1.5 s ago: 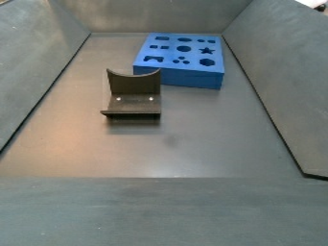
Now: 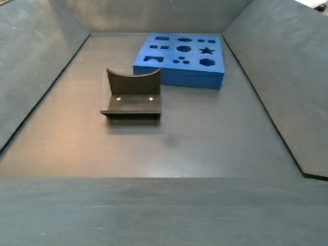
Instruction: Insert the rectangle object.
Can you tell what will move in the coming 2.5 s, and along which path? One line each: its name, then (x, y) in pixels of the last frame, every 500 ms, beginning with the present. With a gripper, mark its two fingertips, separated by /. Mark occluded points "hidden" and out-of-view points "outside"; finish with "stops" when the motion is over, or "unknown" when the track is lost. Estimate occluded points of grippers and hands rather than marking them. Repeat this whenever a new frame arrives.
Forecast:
blue rectangular peg: hidden (167, 1) (161, 7) (162, 14) (159, 21) (165, 22)
robot gripper: outside outside outside (162, 9)/(162, 5) (158, 20)/(160, 15) (163, 22)/(165, 17)

